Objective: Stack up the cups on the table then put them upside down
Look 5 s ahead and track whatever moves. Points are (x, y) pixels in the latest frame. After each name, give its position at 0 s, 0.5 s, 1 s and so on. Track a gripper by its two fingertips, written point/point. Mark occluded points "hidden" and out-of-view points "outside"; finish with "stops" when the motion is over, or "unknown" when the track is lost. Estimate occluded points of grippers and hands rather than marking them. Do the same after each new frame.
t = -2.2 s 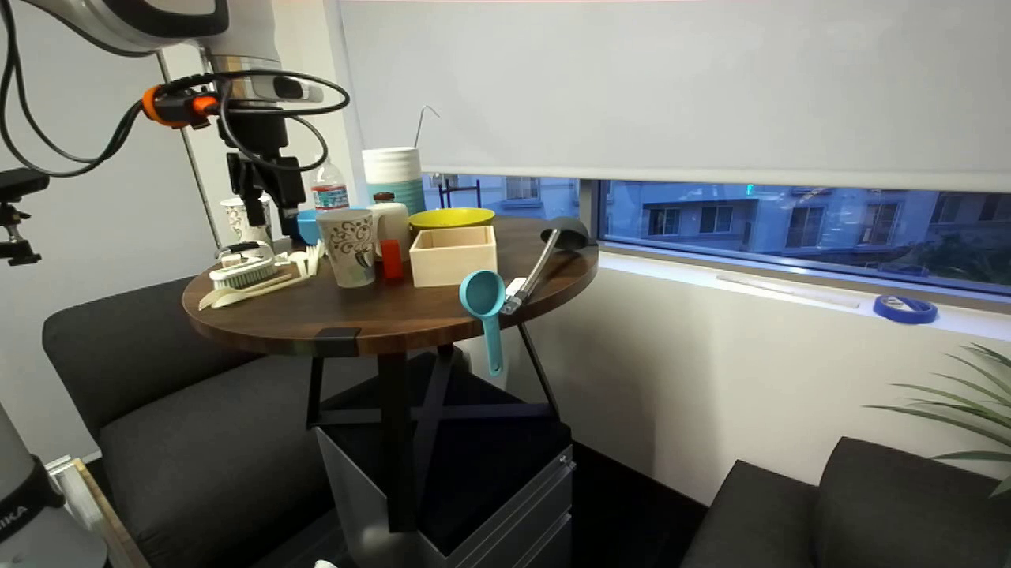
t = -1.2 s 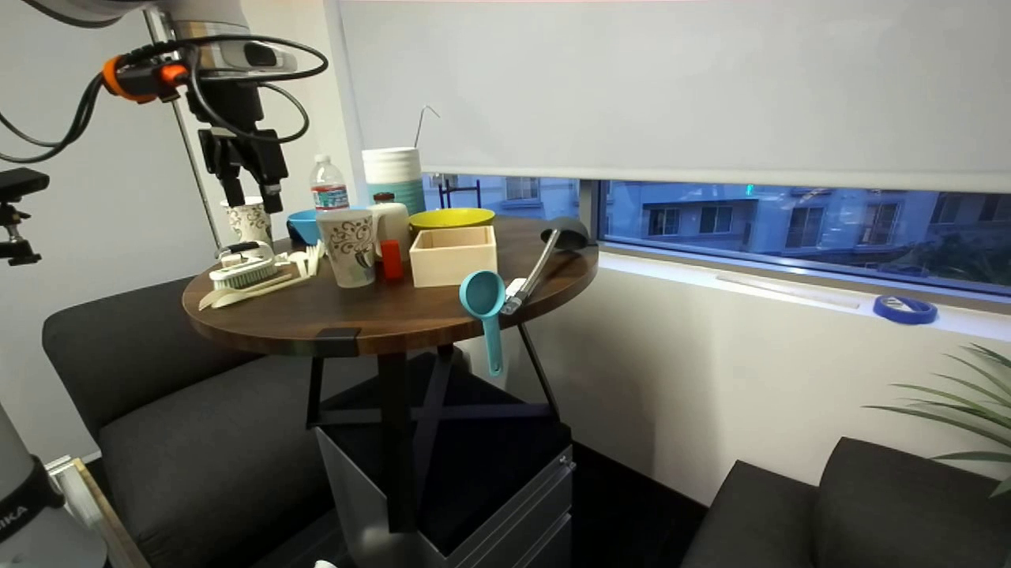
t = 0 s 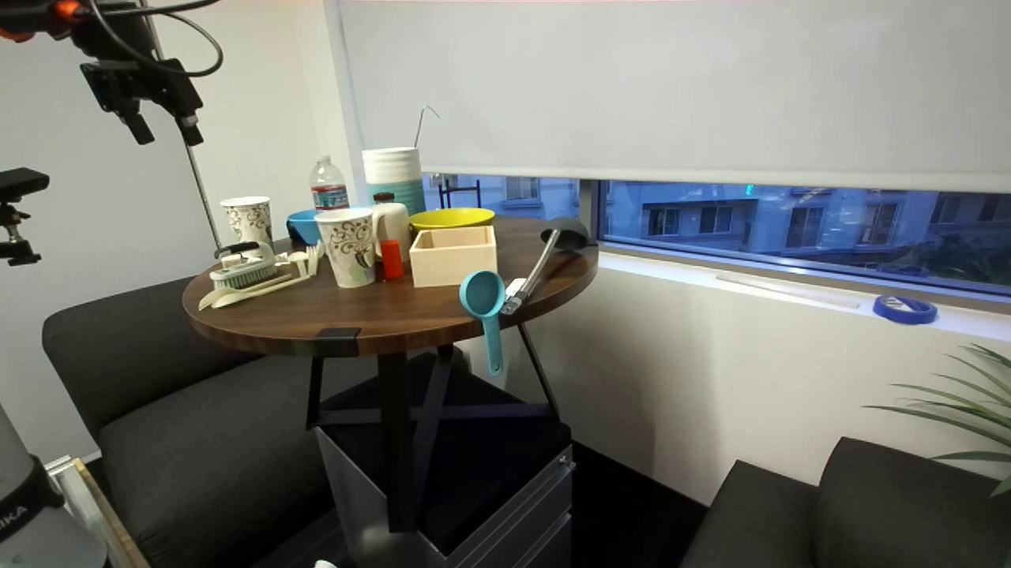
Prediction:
patterned paper cup: (250, 226) (250, 226) (250, 226) (250, 226) (250, 226) (250, 226) (247, 222) (236, 211) (220, 176) (223, 160) (283, 154)
gripper: (196, 143)/(152, 142) (199, 143)/(154, 143) (220, 146)/(180, 148) (251, 169)/(216, 168) (260, 189)/(225, 187) (260, 203)/(236, 201) (257, 212)/(250, 211) (250, 196)/(248, 195) (222, 143)/(221, 143) (224, 135)/(223, 135) (283, 130)/(283, 130)

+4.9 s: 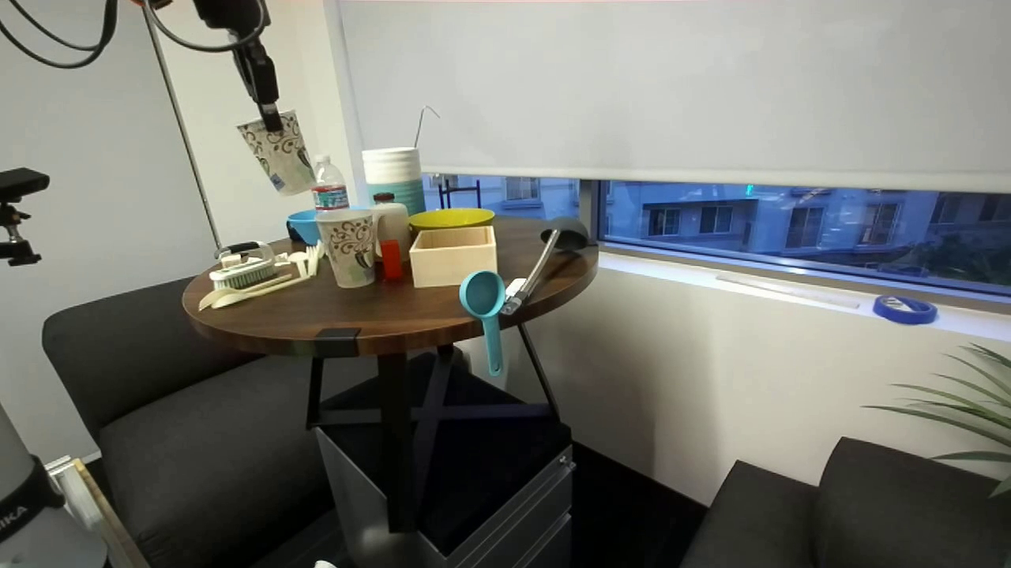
patterned paper cup: (278, 153) (312, 163) (323, 186) (343, 231) (340, 239) (331, 239) (322, 238) (312, 241) (299, 256) (288, 276) (286, 279)
patterned paper cup: (349, 248) (349, 248) (349, 248) (349, 248) (343, 247) (335, 247) (327, 246) (319, 248) (308, 259) (299, 273) (297, 276)
gripper: (277, 130)/(276, 130) (308, 142)/(308, 142) (316, 154)/(316, 153) (325, 166)/(323, 160) (324, 201)/(323, 187) (322, 228)/(326, 216) (306, 241)/(314, 234) (280, 250)/(291, 248) (250, 255)/(264, 255) (210, 256)/(228, 259) (264, 208)/(259, 212)

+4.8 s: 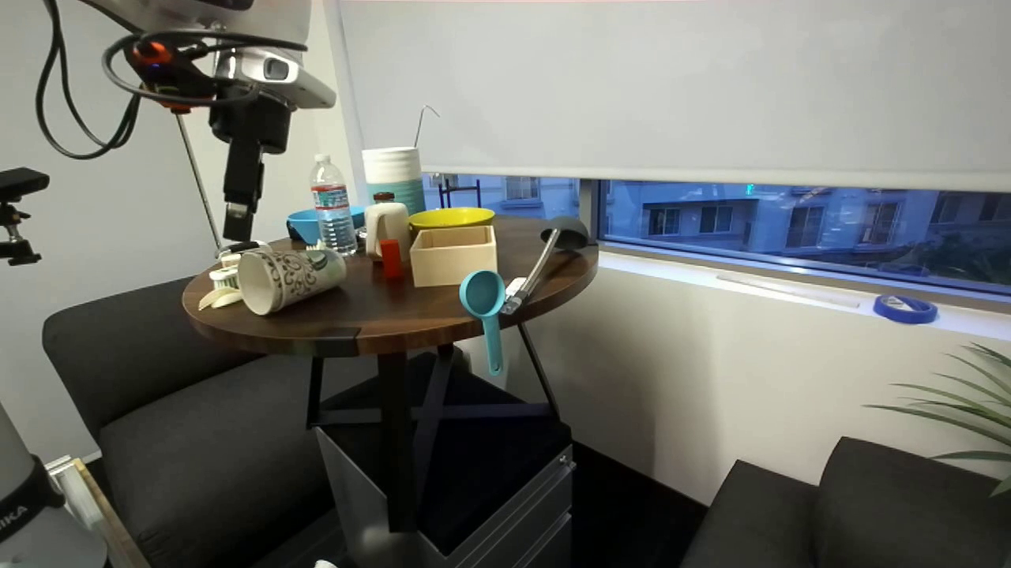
patterned paper cup: (286, 279) (286, 279) (286, 279) (286, 279) (286, 279) (286, 279) (286, 279) (287, 277) (294, 267) (314, 253) (328, 244)
patterned paper cup: (297, 276) (297, 276) (297, 276) (297, 276) (297, 276) (297, 276) (297, 276) (298, 274) (304, 263) (322, 247) (333, 238)
gripper: (237, 237)/(243, 240) (315, 184)/(296, 188) (354, 204)/(318, 199) (333, 233)/(290, 222) (323, 247)/(285, 239) (327, 252)/(292, 249) (329, 264)/(293, 261) (324, 275)/(299, 272) (337, 261)/(310, 256) (353, 238)/(324, 234) (362, 222)/(333, 219)

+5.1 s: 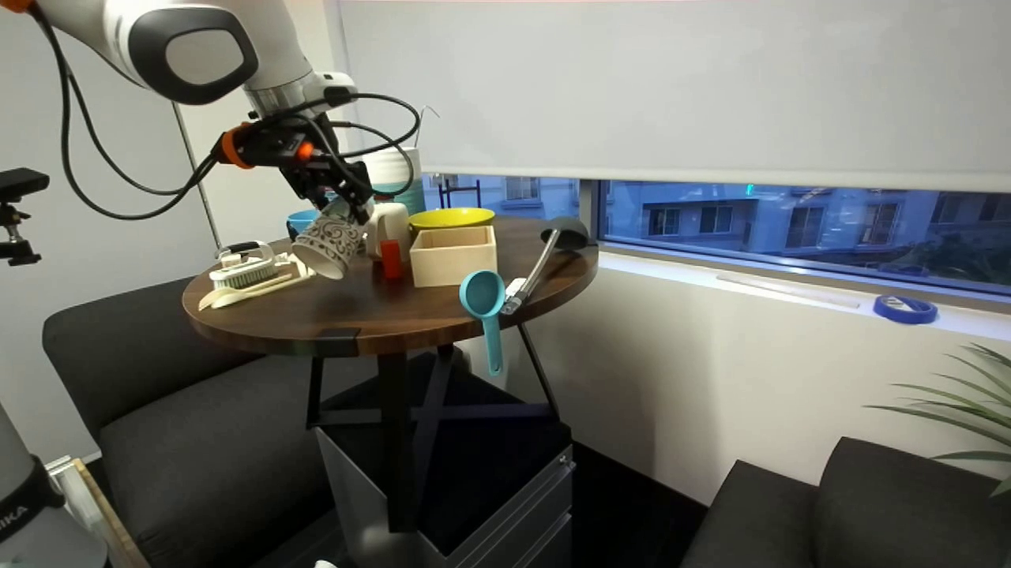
patterned paper cup: (330, 243) (332, 243) (338, 243) (340, 241) (343, 241) (349, 243) (349, 243) (350, 239) stops
patterned paper cup: (335, 237) (337, 237) (341, 235) (343, 234) (346, 235) (352, 237) (352, 237) (352, 232) (354, 227) stops
gripper: (362, 222)/(333, 219) (361, 222)/(332, 220) (366, 222)/(337, 220) (368, 218)/(333, 216) (371, 217)/(329, 214) (373, 214)/(332, 211) (374, 214)/(345, 213) (377, 211)/(348, 209) (374, 194)/(346, 190) (377, 196)/(349, 191) (378, 202)/(348, 197)

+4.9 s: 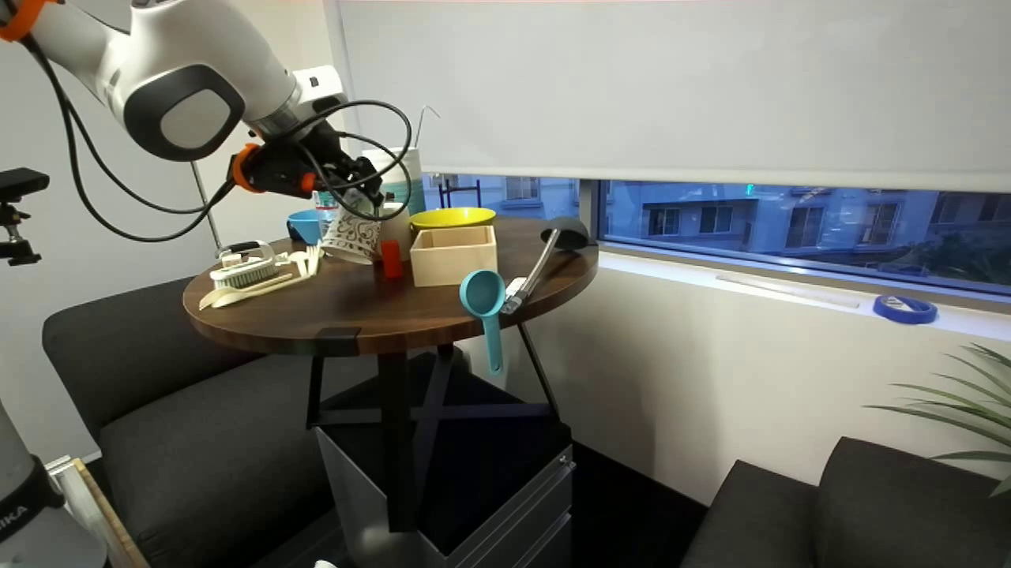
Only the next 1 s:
patterned paper cup: (354, 227) (323, 258) (321, 260)
patterned paper cup: (357, 219) (321, 250) (319, 252)

